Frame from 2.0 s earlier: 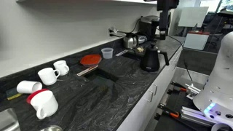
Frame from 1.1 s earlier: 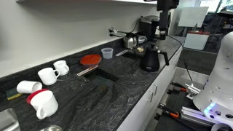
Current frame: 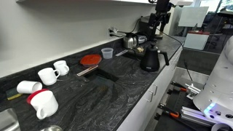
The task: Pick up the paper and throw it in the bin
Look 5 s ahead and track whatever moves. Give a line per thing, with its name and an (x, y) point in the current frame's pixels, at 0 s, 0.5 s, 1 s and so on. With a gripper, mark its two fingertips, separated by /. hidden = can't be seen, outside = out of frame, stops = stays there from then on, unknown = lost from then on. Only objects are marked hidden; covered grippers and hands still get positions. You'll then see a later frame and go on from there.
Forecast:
gripper: (161, 31)/(152, 33) (160, 31)/(151, 33) (157, 32)/(146, 32) (156, 34)/(145, 33) (156, 33)/(145, 32) (155, 35)/(145, 34) (151, 40)/(141, 39) (149, 42)/(140, 41) (149, 42)/(141, 41) (147, 49)/(139, 48) (145, 48)/(137, 46)

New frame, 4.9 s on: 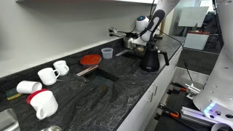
crumpled brown paper: (140, 49) (140, 49) (140, 49) (140, 49) (139, 49) (139, 49) (140, 47) (140, 44) (139, 43) (138, 40) (139, 42)
gripper: (145, 48)/(137, 46) (143, 48)/(136, 46) (144, 48)/(137, 47) (143, 48)/(137, 47) (141, 48)/(139, 48) (140, 48)/(140, 48) (143, 47)/(143, 47) (145, 44)/(145, 44) (142, 41)/(142, 41) (139, 39)/(139, 39) (141, 42)/(141, 42)

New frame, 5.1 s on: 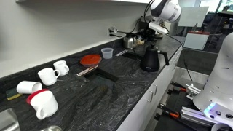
crumpled brown paper: (139, 43) (139, 42) (130, 39) (126, 40) (125, 41) (120, 45) (114, 55) (110, 68) hidden hidden hidden
gripper: (141, 42)/(141, 42) (141, 42)/(141, 42) (132, 37)/(132, 37) (128, 39)/(128, 39) (128, 39)/(128, 39) (122, 43)/(122, 43) (114, 53)/(114, 53) (109, 66)/(109, 66) (106, 72)/(106, 72) (103, 70)/(103, 70) (103, 65)/(97, 67)

